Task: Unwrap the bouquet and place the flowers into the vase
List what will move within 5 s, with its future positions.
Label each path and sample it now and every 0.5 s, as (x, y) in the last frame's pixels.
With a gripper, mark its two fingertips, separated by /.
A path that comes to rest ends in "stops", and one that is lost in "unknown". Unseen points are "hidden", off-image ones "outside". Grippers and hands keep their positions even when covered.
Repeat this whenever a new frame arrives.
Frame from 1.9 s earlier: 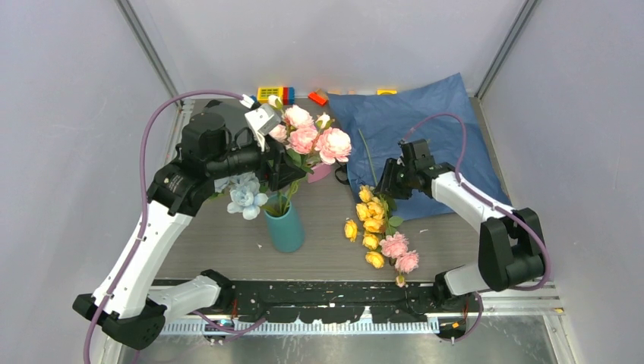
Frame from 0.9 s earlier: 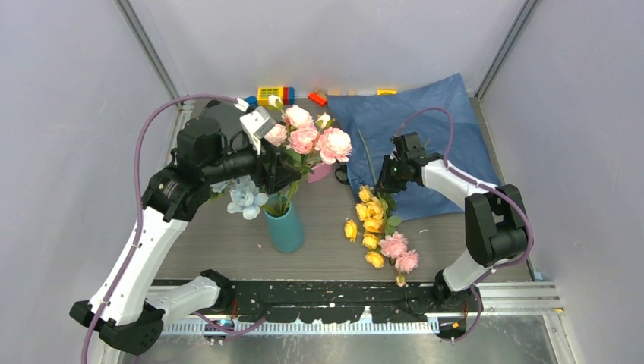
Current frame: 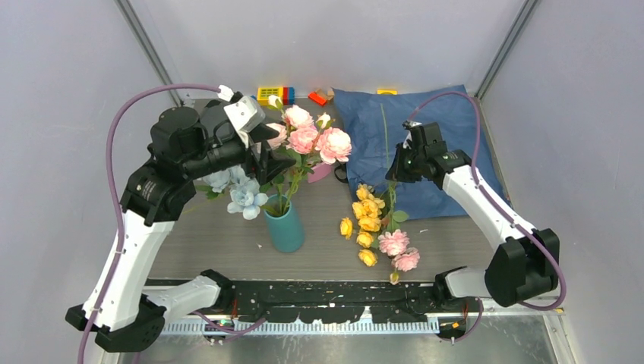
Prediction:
pink rose stem with bud: (394, 225) (397, 227) (397, 233) (395, 235) (394, 236) (394, 235) (397, 234) (405, 232) (403, 207) (395, 181) (384, 151)
bunch of pink roses: (305, 149) (305, 149) (305, 149) (299, 152) (299, 156) (304, 161) (304, 163) (302, 163) (298, 159) (291, 155) (289, 151)
robot's left gripper: (279, 134)/(296, 159) (295, 96)/(312, 122) (369, 122)/(376, 157) (378, 181)/(376, 214) (387, 191)/(382, 222) (391, 205)/(384, 229) (393, 209)/(390, 220) (395, 208)/(395, 210) (385, 201)/(385, 203) (367, 181)/(367, 183) (366, 167)/(367, 169)
robot's right gripper: (388, 177)/(388, 177) (387, 177)/(387, 177) (383, 182)/(383, 182) (377, 183)/(377, 183) (373, 184)/(373, 184) (372, 184)/(372, 184) (371, 183)/(371, 183) (370, 182)/(372, 183) (378, 162)/(392, 170) (406, 130)/(426, 141) (457, 120)/(477, 132)

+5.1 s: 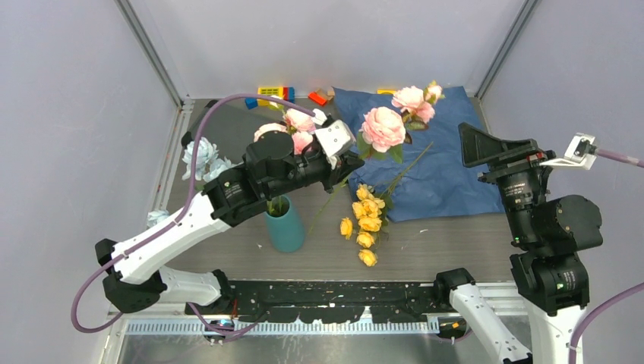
pink rose stem with bud: (380, 141) (372, 126) (369, 123) (366, 121) (368, 119) (383, 109) (390, 87) (374, 81) (381, 76) (394, 68) (332, 71)
bunch of pink roses: (289, 150) (289, 150) (288, 150) (287, 150) (286, 151) (283, 157) (289, 156) (300, 154) stops
robot's left gripper: (363, 159)/(364, 161) (358, 150)/(360, 152) (354, 142)/(355, 144) (355, 144)/(356, 146) (348, 140)/(357, 152) (332, 114)/(354, 148) (305, 82)/(335, 120) (262, 72)/(305, 93) (234, 80)/(279, 95) stops
robot's right gripper: (461, 120)/(481, 130) (401, 120)/(412, 115) (365, 139)/(370, 131) (351, 128)/(354, 126) (361, 125)/(361, 125) (374, 119)/(374, 119) (374, 97)/(374, 97) (344, 93)/(344, 93) (364, 90)/(364, 89) (358, 89)/(358, 89) (317, 88)/(317, 88)

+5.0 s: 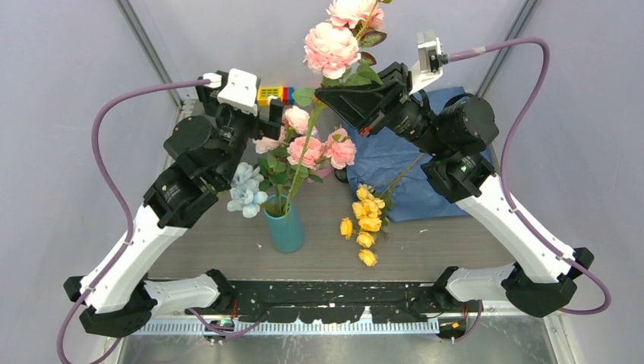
pink rose stem with bud: (333, 71) (317, 68) (299, 83) (281, 104) (270, 123) (273, 134) (275, 135) (277, 132) stops
bunch of pink roses: (304, 154) (304, 154) (303, 156) (300, 162) (304, 175) (302, 179) (301, 180) (301, 181) (303, 177) stops
robot's left gripper: (234, 83)/(278, 97) (232, 86)/(277, 100) (225, 88)/(270, 99) (203, 89)/(251, 98) (193, 90)/(242, 98) (190, 90)/(240, 97) (191, 90)/(240, 97) (192, 90)/(241, 97) (201, 90)/(249, 98) stops
robot's right gripper: (317, 89)/(317, 89) (302, 83)/(302, 83) (288, 99)/(288, 99) (271, 121)/(271, 121) (261, 143)/(261, 143) (262, 155)/(263, 154) (261, 164)/(269, 150) (270, 157)/(287, 136) (274, 134)/(295, 116) (278, 128)/(281, 125) (289, 137)/(289, 137)

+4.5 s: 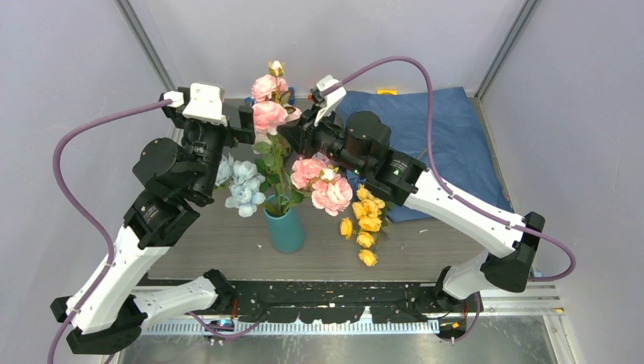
bunch of pink roses: (306, 173) (302, 176) (297, 179) (294, 181) (297, 180) (300, 179) stops
robot's left gripper: (201, 91)/(250, 99) (201, 91)/(250, 99) (199, 92)/(247, 100) (202, 94)/(249, 102) (210, 96)/(256, 106) (211, 101)/(257, 111) (209, 103)/(255, 114) stops
robot's right gripper: (278, 128)/(281, 126) (289, 137)/(289, 137) (293, 141)/(293, 141) (296, 150)/(316, 135) (349, 128)/(380, 124) (397, 156)/(416, 167) (388, 175)/(401, 185) (390, 177)/(404, 188) (388, 177)/(397, 186) (388, 179)/(395, 185) (391, 181)/(391, 181)

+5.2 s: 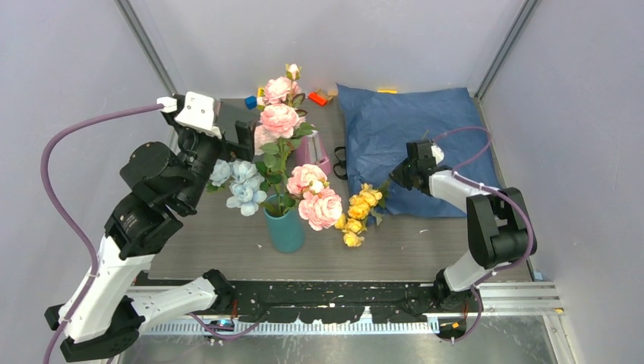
yellow flower stem: (368, 202) (376, 196) (381, 180) (393, 207) (404, 232) (415, 252) (423, 253) (430, 248) (438, 243) (438, 226) (433, 201)
bunch of pink roses: (302, 178) (302, 178) (302, 178) (302, 178) (301, 182) (298, 192) (299, 197) (303, 199) (306, 201) (305, 199) (301, 195)
robot's left gripper: (212, 104)/(257, 117) (242, 103)/(281, 126) (252, 95)/(289, 123) (283, 80)/(315, 118) (365, 114)/(373, 161) (376, 141)/(374, 179) (378, 146)/(375, 176) (387, 163)/(385, 176) (383, 168)/(383, 171) (381, 163)/(381, 166) (373, 160)/(373, 163)
robot's right gripper: (392, 176)/(392, 176) (400, 161)/(400, 161) (408, 137)/(408, 137) (396, 141)/(396, 141) (390, 176)/(390, 176) (387, 198)/(387, 198) (384, 198)/(384, 198) (382, 196)/(382, 196) (380, 189)/(382, 191) (386, 158)/(402, 166) (425, 124)/(447, 128)

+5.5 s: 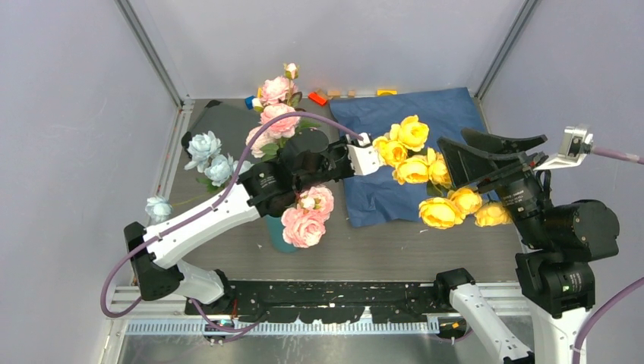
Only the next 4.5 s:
pink rose stem with bud: (279, 129) (279, 129) (279, 129) (279, 129) (279, 129) (279, 129) (278, 131) (278, 132) (273, 134) (258, 137)
yellow flower stem: (427, 174) (419, 138) (408, 109) (405, 97) (396, 83) (391, 76) (407, 78) (424, 81) (418, 77) (365, 60)
robot's left gripper: (363, 148)/(364, 151) (355, 148)/(356, 151) (362, 159)/(363, 162) (364, 172)/(366, 174) (365, 174)/(366, 177) (364, 175)/(365, 177) (354, 154)/(370, 181) (348, 119)/(366, 154) (277, 50)/(310, 72) (205, 78)/(241, 79)
robot's right gripper: (441, 133)/(462, 125) (481, 141)/(504, 132) (421, 139)/(435, 134) (389, 137)/(395, 129) (356, 145)/(360, 137) (350, 137)/(350, 136) (363, 124)/(363, 124) (395, 122)/(395, 122) (383, 128)/(383, 128) (342, 103)/(342, 103)

